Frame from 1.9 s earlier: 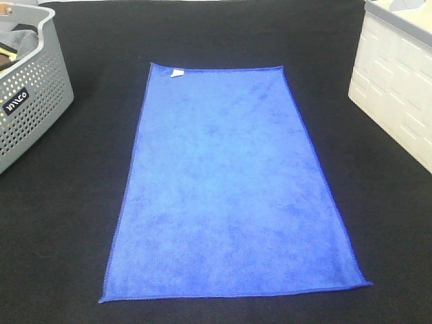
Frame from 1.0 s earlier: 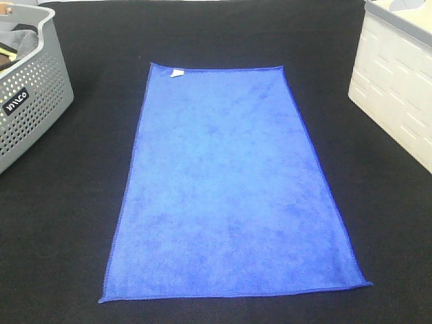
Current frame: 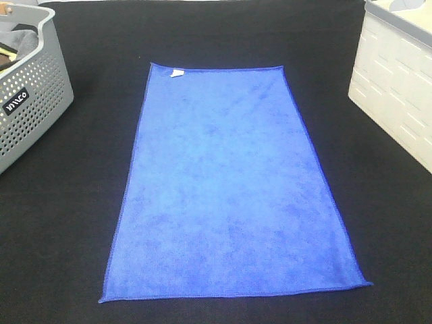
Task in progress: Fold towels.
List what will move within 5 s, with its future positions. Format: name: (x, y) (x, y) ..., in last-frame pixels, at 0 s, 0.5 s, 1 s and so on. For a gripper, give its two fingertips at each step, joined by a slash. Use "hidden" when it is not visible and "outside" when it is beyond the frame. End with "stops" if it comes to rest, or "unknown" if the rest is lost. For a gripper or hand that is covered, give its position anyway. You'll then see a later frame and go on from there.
left gripper: outside outside outside outside outside outside outside (72, 229)/(26, 258) (103, 235)/(61, 261) (135, 230)/(101, 255) (140, 236)/(124, 250)
right gripper: outside outside outside outside outside outside outside (381, 204)/(431, 238) (345, 218)/(403, 248) (317, 225)/(364, 252) (315, 236)/(336, 250)

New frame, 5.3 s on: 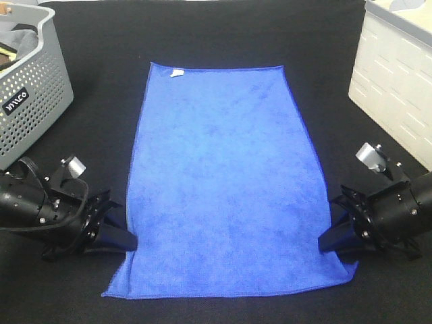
blue towel: (226, 192) (225, 193) (221, 197) (216, 203) (217, 165) (216, 145) (215, 131) (213, 119) (212, 122) stops
left gripper: (136, 243)/(133, 248) (120, 250)/(116, 255) (106, 256)/(103, 261) (94, 262)/(91, 267) (103, 188)/(101, 193) (116, 141)/(113, 145) (128, 101)/(125, 105) (139, 71)/(133, 75) (149, 79)/(128, 83) (153, 93)/(121, 97) (141, 123)/(114, 134)
right gripper: (319, 244)/(323, 248) (328, 241)/(331, 246) (334, 241)/(337, 245) (339, 241)/(343, 246) (334, 174)/(338, 179) (321, 137)/(324, 142) (306, 107)/(308, 111) (292, 83)/(298, 87) (284, 85)/(304, 92) (280, 91)/(312, 101) (288, 113)/(321, 124)

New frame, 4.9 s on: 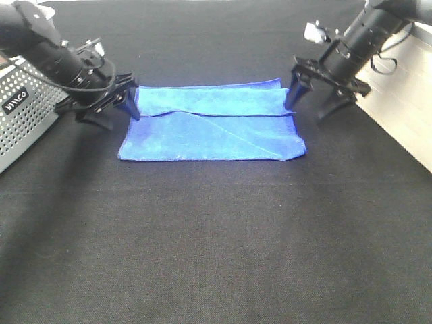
blue towel: (212, 124) (212, 124) (213, 124) (209, 131) (200, 143) (199, 148) (199, 149) (199, 141) stops
left gripper: (138, 117)/(111, 128) (147, 140)/(121, 152) (151, 142)/(130, 149) (138, 151)/(123, 153) (113, 165)/(105, 163) (107, 160)/(101, 159) (104, 150)/(99, 151) (118, 131)/(111, 132) (131, 132)/(100, 138) (127, 135)/(104, 140) (124, 137)/(108, 141)
right gripper: (287, 107)/(319, 119) (291, 128)/(325, 138) (284, 136)/(310, 141) (285, 145)/(301, 147) (292, 157)/(298, 154) (296, 156)/(302, 155) (295, 147)/(301, 147) (284, 127)/(291, 128) (271, 130)/(304, 142) (275, 130)/(310, 141) (279, 129)/(316, 140)

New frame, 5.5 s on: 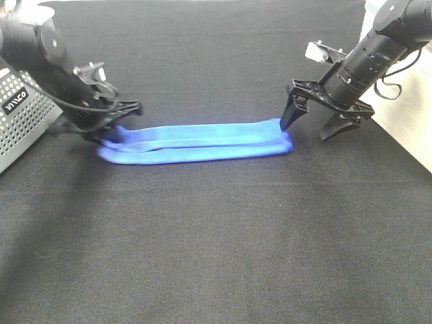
blue towel: (196, 142) (197, 140) (198, 137) (207, 140) (206, 138) (207, 139) stops
left gripper: (120, 140)/(112, 142) (169, 129)/(161, 131) (217, 119)/(210, 119) (254, 102)/(217, 125) (201, 59)/(163, 83) (183, 59)/(146, 82) (164, 58)/(127, 78) (142, 49)/(99, 60) (121, 41)/(71, 43) (104, 34)/(49, 28) outside
right gripper: (282, 128)/(322, 139) (282, 132)/(322, 143) (283, 136)/(323, 147) (281, 135)/(321, 148) (265, 108)/(300, 127) (228, 109)/(260, 132) (202, 109)/(232, 134) (239, 92)/(276, 112) (275, 76)/(319, 90) (315, 61)/(366, 70) (374, 92)/(415, 104)

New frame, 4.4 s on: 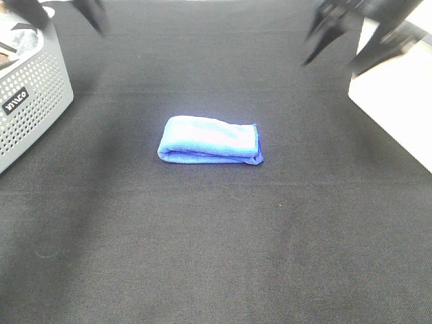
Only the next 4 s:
right gripper: (304, 63)/(354, 73) (361, 78)/(407, 88) (398, 120)/(431, 135) outside outside outside outside outside outside

